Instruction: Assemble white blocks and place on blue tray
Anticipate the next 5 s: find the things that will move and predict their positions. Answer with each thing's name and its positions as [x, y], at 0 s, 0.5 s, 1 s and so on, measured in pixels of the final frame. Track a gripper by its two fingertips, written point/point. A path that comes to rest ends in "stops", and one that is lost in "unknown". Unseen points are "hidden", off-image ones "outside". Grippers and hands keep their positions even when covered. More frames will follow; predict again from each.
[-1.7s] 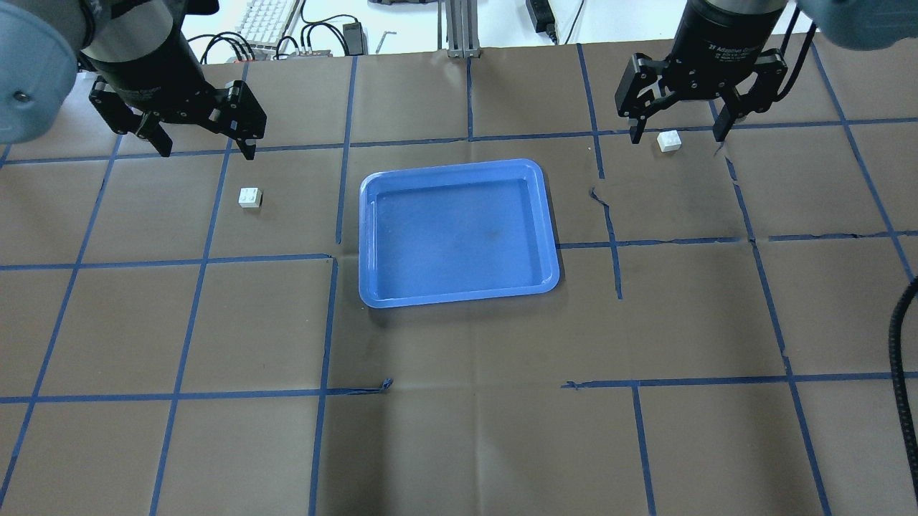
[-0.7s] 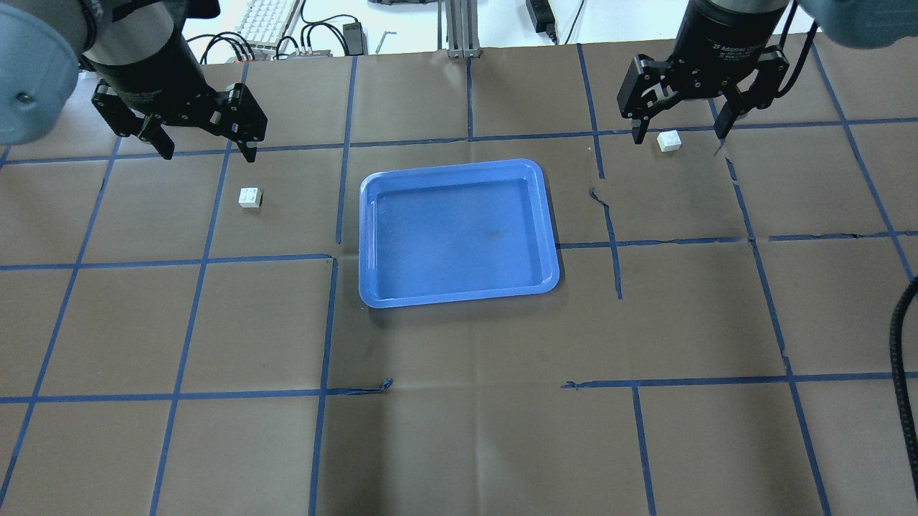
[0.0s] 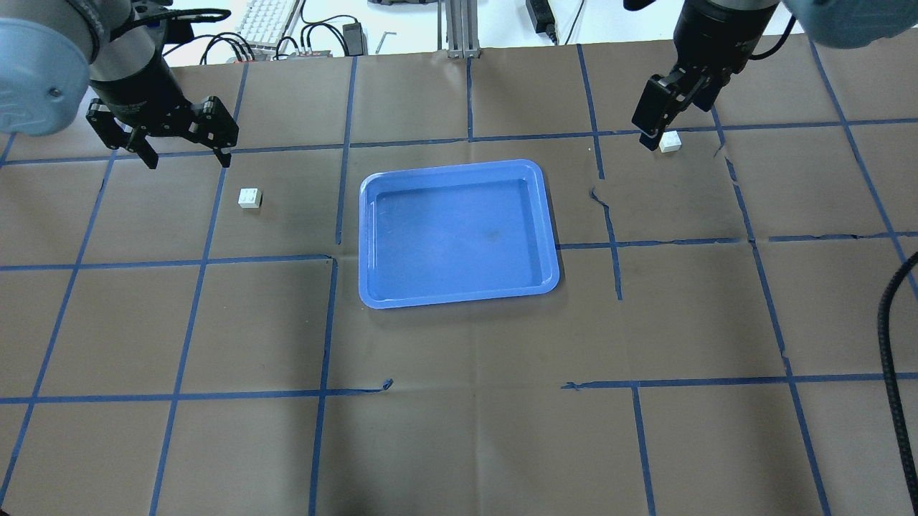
white block: [250, 198] [250, 198] [250, 198] [250, 198] [250, 198] [250, 198] [252, 195] [301, 176] [391, 189] [416, 208] [439, 228]
white block: [668, 140] [668, 140] [668, 140] [668, 140] [668, 140] [668, 140] [668, 140] [668, 140] [670, 143] [672, 128] [675, 113]
robot's left gripper: [161, 163]/[227, 161] [206, 173]/[257, 174] [233, 198]/[278, 201] [232, 197]/[276, 200] [228, 196]/[269, 198] [234, 197]/[266, 199] [242, 196]/[259, 197] [295, 177]/[312, 182] [382, 184]/[397, 195] [415, 199]/[420, 216] [435, 219]/[435, 236]
robot's right gripper: [650, 144]/[698, 108] [689, 131]/[701, 84] [735, 99]/[721, 53] [723, 79]/[705, 37] [705, 106]/[690, 66] [692, 133]/[680, 95] [682, 160]/[668, 124] [679, 162]/[666, 129] [672, 152]/[667, 138] [677, 133]/[672, 119] [678, 119]/[674, 103]

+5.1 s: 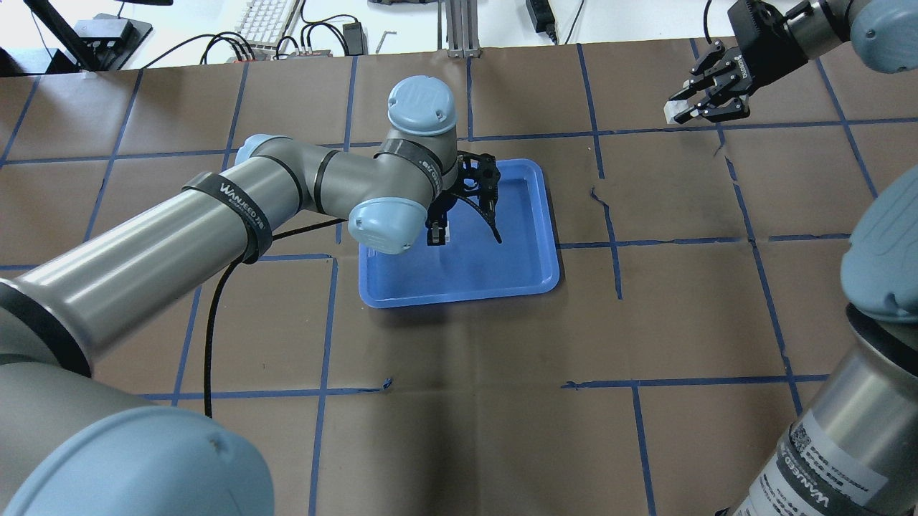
white block: [676, 110] [663, 134] [649, 152] [616, 169] [555, 184] [492, 200] [478, 219] [476, 232] [470, 238] stops
robot's left gripper: [438, 222]/[438, 239] [447, 232]/[448, 252] [444, 206]/[445, 251] [397, 174]/[401, 224] [330, 160]/[343, 219] [255, 161]/[309, 199] [223, 166]/[298, 168] [230, 163]/[303, 155] [226, 163]/[299, 153] [222, 160]/[296, 150] [220, 158]/[294, 147]
robot's right gripper: [676, 121]/[672, 104] [663, 143]/[659, 126] [648, 161]/[645, 143] [621, 179]/[618, 161] [553, 196]/[552, 178] [484, 208]/[485, 191] [474, 228]/[476, 211] [473, 241]/[475, 225] [468, 247]/[470, 230] stops

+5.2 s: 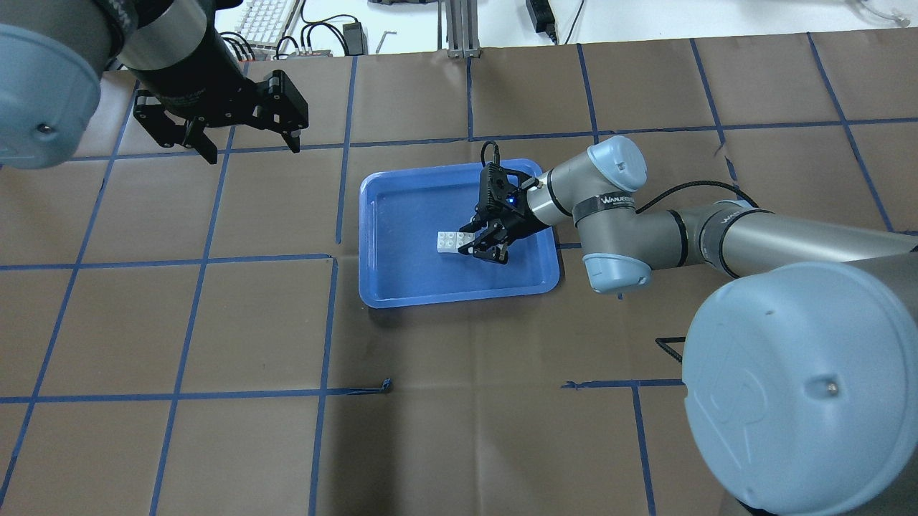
robot's right gripper: [462, 250]/[463, 234] [463, 251]/[464, 234] [462, 251]/[463, 235] [462, 254]/[463, 234] [462, 255]/[464, 230] [462, 249]/[463, 224] [460, 243]/[465, 215] [462, 214]/[479, 176] [492, 178]/[521, 145] [546, 158]/[584, 128] [616, 153]/[673, 130]

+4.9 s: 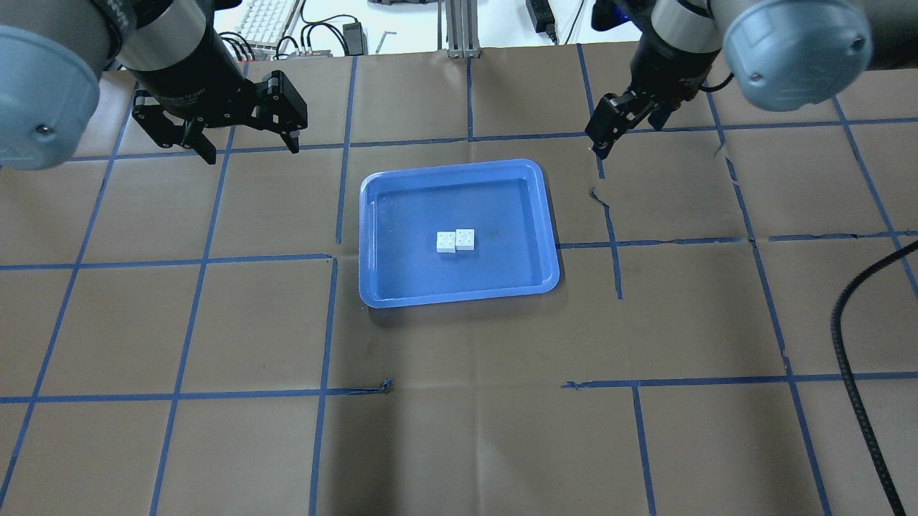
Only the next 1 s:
robot's right gripper: [601, 153]/[653, 128] [639, 157]/[710, 144] [641, 166]/[718, 161]

